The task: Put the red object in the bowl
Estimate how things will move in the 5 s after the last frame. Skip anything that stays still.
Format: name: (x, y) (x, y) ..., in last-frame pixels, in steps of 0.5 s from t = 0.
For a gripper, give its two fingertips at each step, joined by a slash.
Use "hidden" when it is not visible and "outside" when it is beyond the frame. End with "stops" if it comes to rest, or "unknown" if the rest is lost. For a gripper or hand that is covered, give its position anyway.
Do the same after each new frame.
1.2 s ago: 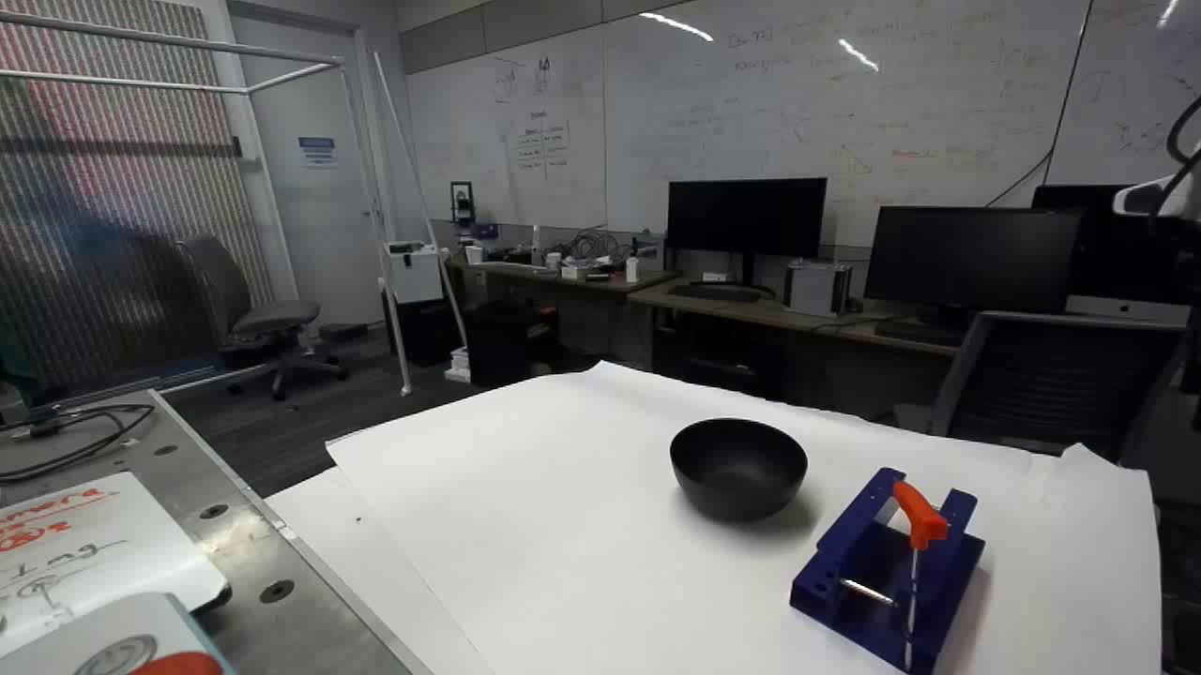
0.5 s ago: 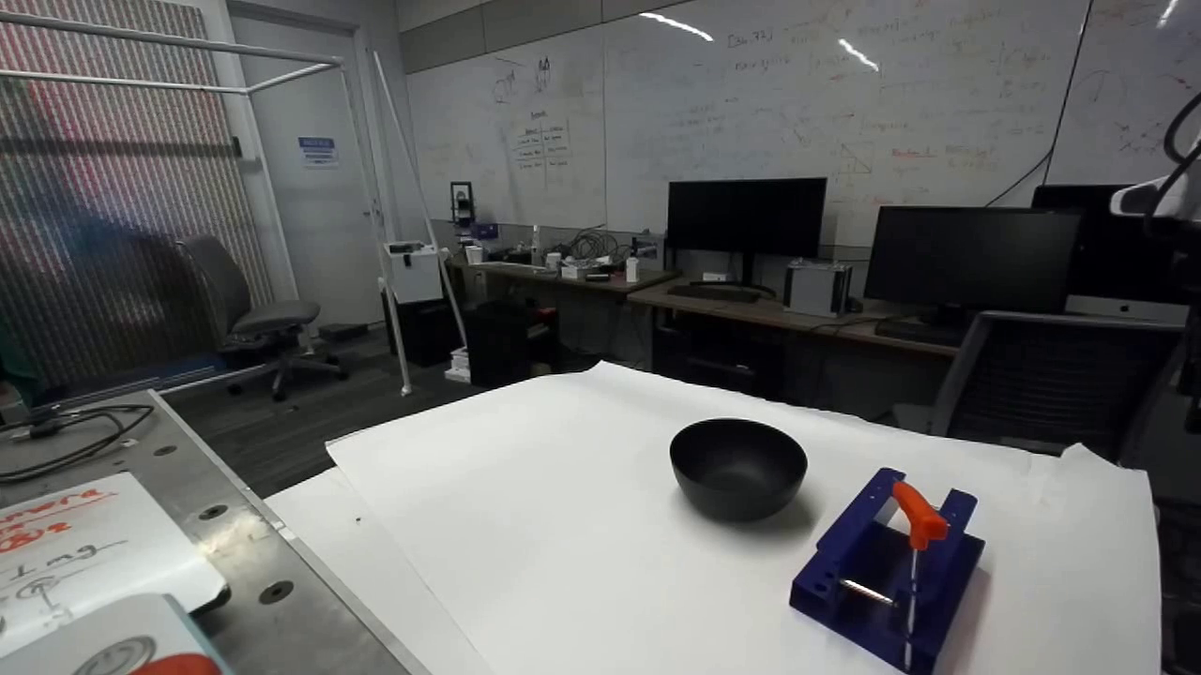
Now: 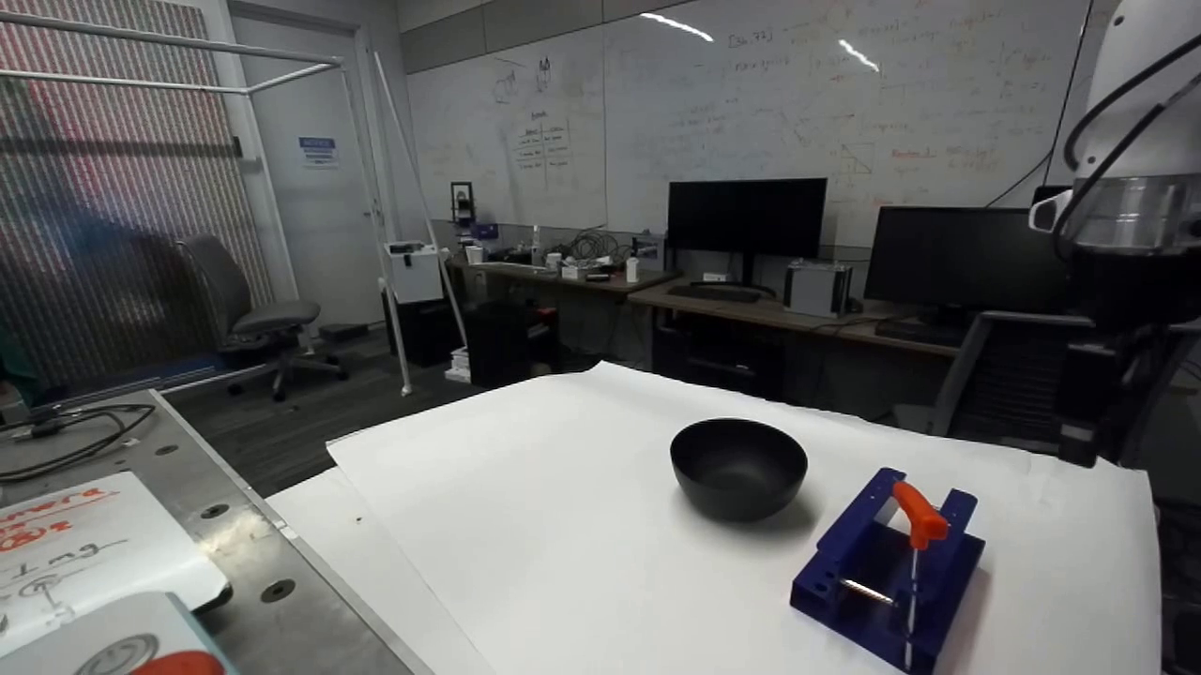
red T-handle hex key: (916, 555) (916, 555) (916, 555) (928, 550) (942, 543) (922, 508) (863, 440) (804, 372) (777, 400) (767, 451) (765, 463)
gripper: (1112, 426)/(1077, 463) (1046, 461)/(980, 500) (959, 470)/(881, 489) (939, 505)/(871, 519) (929, 537)/(909, 542) (948, 501)/(941, 504) (901, 388)/(894, 390) (799, 333)/(793, 332) (781, 402)/(776, 401) (777, 444)/(771, 443) (794, 439)/(758, 436)

